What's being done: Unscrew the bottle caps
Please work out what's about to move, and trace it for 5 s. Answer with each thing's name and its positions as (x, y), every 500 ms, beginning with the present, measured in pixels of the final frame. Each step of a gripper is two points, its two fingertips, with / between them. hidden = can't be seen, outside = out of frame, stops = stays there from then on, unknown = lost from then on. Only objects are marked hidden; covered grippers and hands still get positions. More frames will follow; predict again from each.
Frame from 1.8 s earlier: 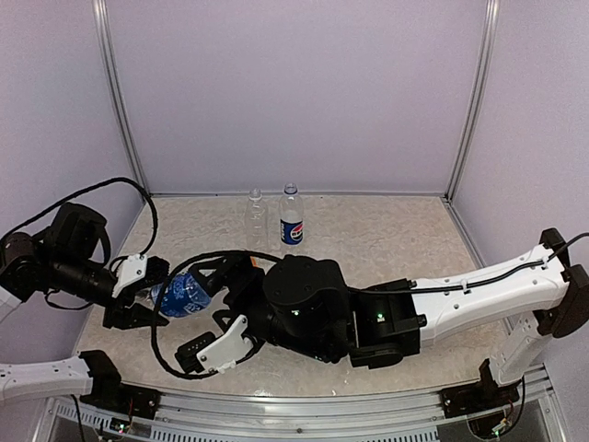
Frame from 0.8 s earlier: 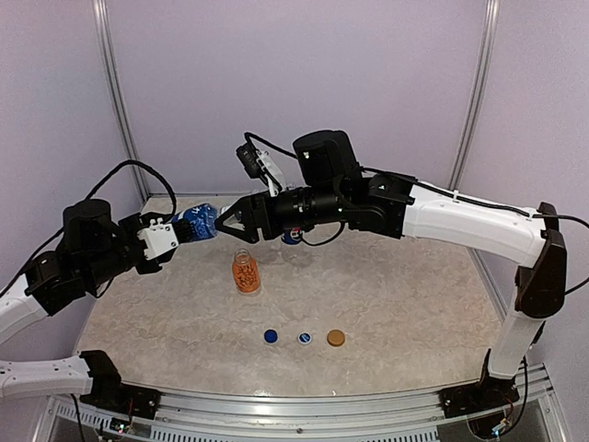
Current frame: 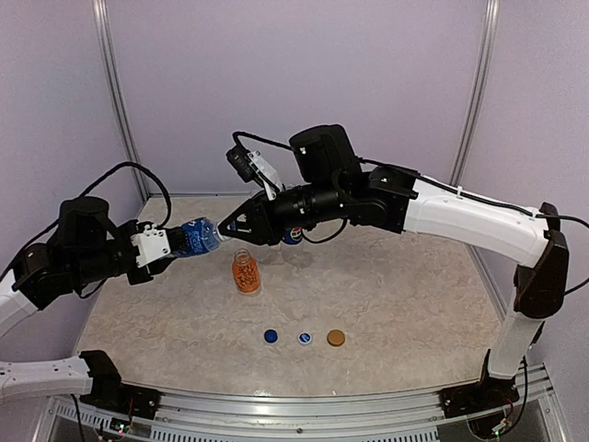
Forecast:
Pocari Sweat bottle with blue label: (187, 239) (177, 297) (176, 299) (184, 269) (191, 247) (188, 250) (183, 271) (177, 308) (181, 294) (190, 262) (190, 254)
white and blue bottle cap: (225, 231) (213, 299) (216, 299) (225, 264) (230, 239) (225, 242) (220, 269) (217, 315) (221, 298) (227, 256) (227, 247)
robot's left gripper: (172, 233)/(178, 255) (163, 298)/(160, 321) (167, 294)/(164, 318) (177, 255)/(181, 278) (176, 237)/(182, 258) (175, 236)/(181, 257) (173, 276)/(173, 298) (168, 297)/(165, 317) (170, 295)/(169, 314) (177, 254)/(180, 272) (175, 237)/(180, 255)
robot's right gripper: (219, 231)/(226, 226) (213, 317)/(209, 302) (218, 303)/(198, 265) (213, 273)/(233, 207) (224, 217)/(251, 210) (226, 238)/(230, 238) (210, 299)/(213, 285) (219, 312)/(212, 307) (231, 317)/(203, 293) (227, 223)/(260, 178) (228, 234)/(250, 233)

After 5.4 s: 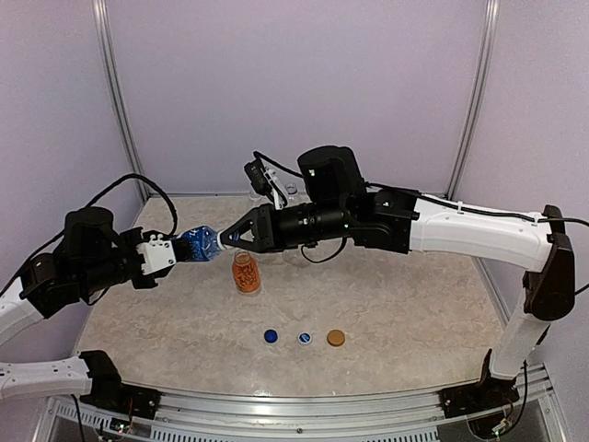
Pocari Sweat bottle with blue label: (190, 246) (186, 274) (183, 291) (176, 259) (160, 247) (155, 257) (150, 263) (152, 265) (153, 267) (166, 271) (203, 268)
white and blue bottle cap: (226, 239) (232, 273) (241, 311) hidden hidden hidden (375, 322) stops
robot's left gripper: (174, 238)/(179, 256) (174, 278)/(173, 297) (171, 299)/(169, 317) (162, 252)/(170, 266) (171, 270)/(178, 279) (163, 268)/(168, 280) (164, 274)/(167, 287) (166, 276)/(169, 290) (166, 278)/(170, 291) (166, 278)/(170, 292) (164, 269)/(173, 305)
robot's right gripper: (224, 240)/(228, 240) (221, 300)/(223, 287) (237, 290)/(234, 282) (339, 215)/(348, 211) (374, 323)/(382, 322) (336, 287)/(375, 278) (160, 208)/(189, 173) (134, 222)/(144, 206) (135, 229)/(144, 216) (140, 230)/(146, 221) (180, 239)/(188, 229)

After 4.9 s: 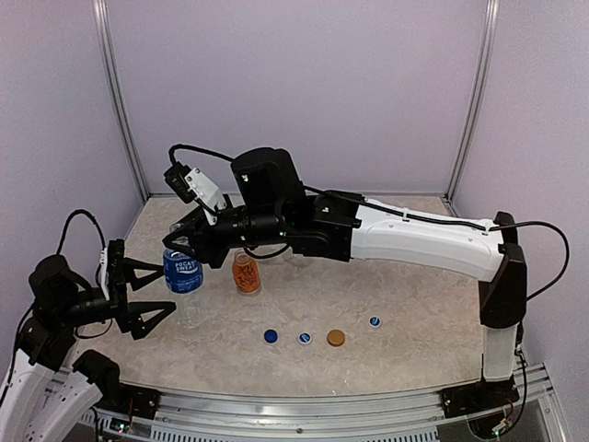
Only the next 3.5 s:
Pocari Sweat bottle with blue label: (184, 276) (263, 246) (290, 250) (288, 258) stops
robot's left gripper: (164, 269)/(173, 305) (163, 268)/(173, 304) (161, 266)/(172, 301) (161, 266)/(172, 300) (161, 265)/(172, 300) (140, 245)/(164, 269) (116, 236)/(148, 247) (109, 239)/(141, 245)
robot's right gripper: (166, 241)/(173, 231) (279, 205)/(290, 198) (284, 226)/(294, 220) (277, 232)/(287, 226) (268, 241)/(302, 219) (364, 185)/(404, 182) (457, 240)/(490, 251) (487, 251)/(515, 270)

